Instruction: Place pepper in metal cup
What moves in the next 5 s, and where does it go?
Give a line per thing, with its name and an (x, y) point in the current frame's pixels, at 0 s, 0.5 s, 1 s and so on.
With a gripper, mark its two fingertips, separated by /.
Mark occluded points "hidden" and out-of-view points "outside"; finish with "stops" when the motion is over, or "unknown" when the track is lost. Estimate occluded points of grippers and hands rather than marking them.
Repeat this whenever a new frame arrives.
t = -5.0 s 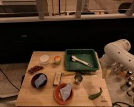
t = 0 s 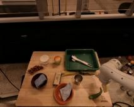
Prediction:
green pepper: (97, 95) (97, 95) (97, 95) (97, 95) (97, 95) (97, 95) (97, 94) (97, 93) (98, 91) (99, 90) (99, 88)
robot's right gripper: (106, 92)/(97, 78) (106, 93)/(97, 79) (107, 95)/(98, 81) (107, 99)/(98, 84) (104, 102)/(94, 86) (102, 103)/(93, 88) (100, 101)/(94, 91) (97, 97)/(96, 95) (97, 96)/(96, 95) (100, 94)/(99, 93) (99, 90)/(99, 89)

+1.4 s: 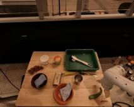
green pepper: (97, 95) (97, 95) (97, 95) (97, 94) (97, 93) (98, 91) (98, 90) (99, 89) (98, 88) (96, 87) (94, 86)
robot's right gripper: (107, 98)/(98, 83) (105, 101)/(96, 86) (102, 103)/(93, 87) (100, 102)/(94, 90) (97, 98)/(96, 95) (97, 96)/(96, 95) (99, 94)/(99, 93) (99, 91)/(98, 90) (98, 88)/(97, 87) (96, 85)/(95, 85) (93, 84)/(93, 83)

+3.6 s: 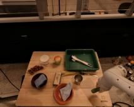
green pepper: (99, 88) (97, 87) (96, 86) (94, 85) (93, 84) (91, 83) (89, 82) (88, 81) (86, 80) (84, 79) (83, 78)
robot's right gripper: (99, 90)/(99, 89) (98, 87)/(97, 86) (96, 85)/(95, 84) (93, 83)/(92, 82) (89, 82)/(89, 81) (87, 81)/(87, 80) (86, 80)/(86, 79) (85, 80)/(85, 79) (84, 80)/(84, 79) (83, 80)/(83, 79) (83, 80)/(82, 79)

